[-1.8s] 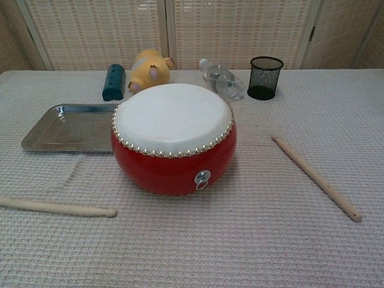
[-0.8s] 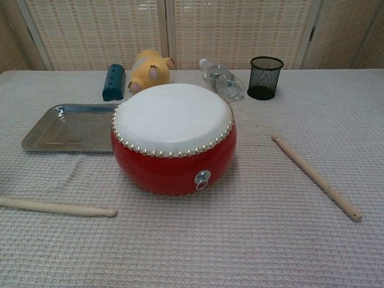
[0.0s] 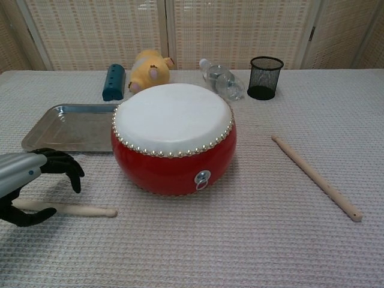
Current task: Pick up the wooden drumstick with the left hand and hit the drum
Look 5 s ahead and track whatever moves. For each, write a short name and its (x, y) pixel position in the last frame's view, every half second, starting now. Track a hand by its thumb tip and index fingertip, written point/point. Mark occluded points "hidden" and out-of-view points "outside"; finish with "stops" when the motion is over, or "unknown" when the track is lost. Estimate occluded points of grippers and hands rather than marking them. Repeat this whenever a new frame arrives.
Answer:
wooden drumstick: (46, 206) (46, 207) (46, 208) (47, 190) (43, 161) (38, 139) (35, 151) (34, 161) (38, 179) (41, 174) (43, 172)
five-fingered robot hand: (55, 210)/(78, 191) (64, 223)/(84, 205) (73, 216)/(88, 206) (75, 211)/(86, 203) (54, 171)/(58, 155) (33, 139)/(34, 118) (18, 135)/(26, 125) (24, 142)/(31, 135) (33, 146)/(38, 134) (53, 164)/(60, 144) (67, 185)/(75, 156)

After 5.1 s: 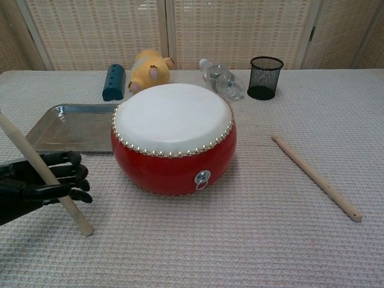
wooden drumstick: (43, 172) (39, 178) (55, 177) (66, 179) (62, 176) (46, 173) (46, 180) (51, 182) (53, 173) (74, 124) (110, 89)
five-fingered robot hand: (69, 190)/(77, 158) (82, 205)/(80, 174) (96, 218)/(74, 194) (103, 222)/(62, 205) (101, 203)/(47, 194) (91, 195)/(36, 196) (88, 209)/(35, 213) (89, 213)/(38, 219) (84, 198)/(36, 201) (86, 143)/(49, 141) (103, 101)/(79, 97)

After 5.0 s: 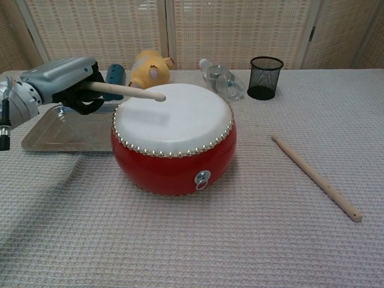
wooden drumstick: (110, 89) (117, 91) (114, 96) (116, 97) (115, 71) (118, 82) (116, 93) (113, 63) (115, 92) (114, 80) (91, 69)
five-fingered robot hand: (103, 101)/(79, 97) (104, 100)/(84, 97) (102, 104)/(84, 101) (104, 105)/(85, 102) (108, 86)/(86, 81) (106, 95)/(85, 90) (104, 101)/(84, 97) (106, 83)/(83, 77) (102, 97)/(82, 94) (103, 96)/(82, 91) (81, 86)/(61, 80)

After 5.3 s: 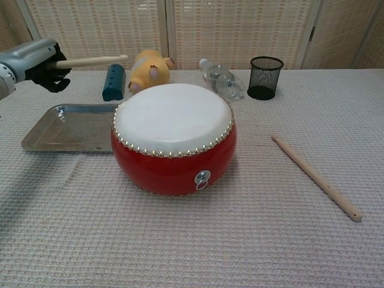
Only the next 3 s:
wooden drumstick: (77, 63) (90, 93) (98, 102) (100, 109) (101, 119) (102, 127) (102, 127)
five-fingered robot hand: (68, 80)/(49, 74) (77, 106)/(63, 100) (85, 110)/(89, 102) (89, 115)/(107, 99) (88, 124)/(111, 92) (83, 126)/(107, 85) (49, 105)/(68, 70)

